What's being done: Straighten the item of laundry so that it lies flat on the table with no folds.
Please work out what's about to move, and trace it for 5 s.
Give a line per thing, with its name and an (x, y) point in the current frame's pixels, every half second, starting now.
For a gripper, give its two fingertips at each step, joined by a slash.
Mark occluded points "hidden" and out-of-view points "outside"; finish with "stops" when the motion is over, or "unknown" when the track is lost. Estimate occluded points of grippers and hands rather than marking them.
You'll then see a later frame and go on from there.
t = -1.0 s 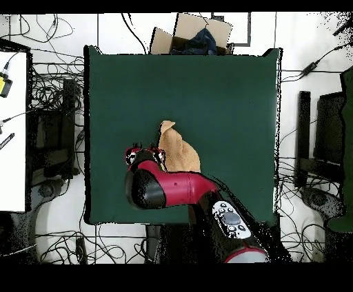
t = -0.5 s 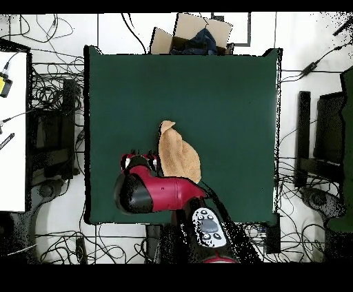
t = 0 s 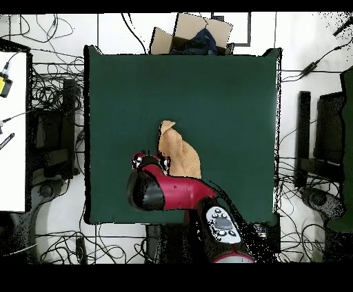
tan towel: (179, 156) (179, 156) (179, 156) (179, 156) (178, 157) (181, 158) (183, 157) (184, 157) stops
gripper: (145, 150)/(156, 151) (154, 152)/(165, 153) (157, 158)/(167, 160) (155, 163)/(165, 164) (154, 166)/(164, 167) (157, 166)/(167, 167) (166, 163)/(176, 164) (173, 162)/(183, 164) (175, 162)/(186, 164) (188, 164)/(198, 167) (188, 163)/(195, 165)

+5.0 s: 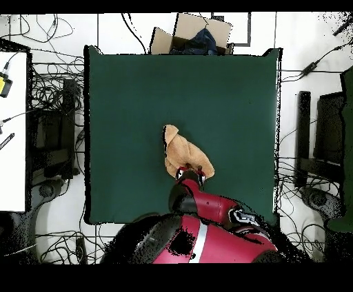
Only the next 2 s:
tan towel: (186, 157) (186, 156) (185, 155) (178, 158) (173, 166)
gripper: (188, 163)/(196, 165) (191, 164)/(192, 164) (190, 164)/(191, 164) (181, 168)/(182, 168) (175, 180)/(176, 181)

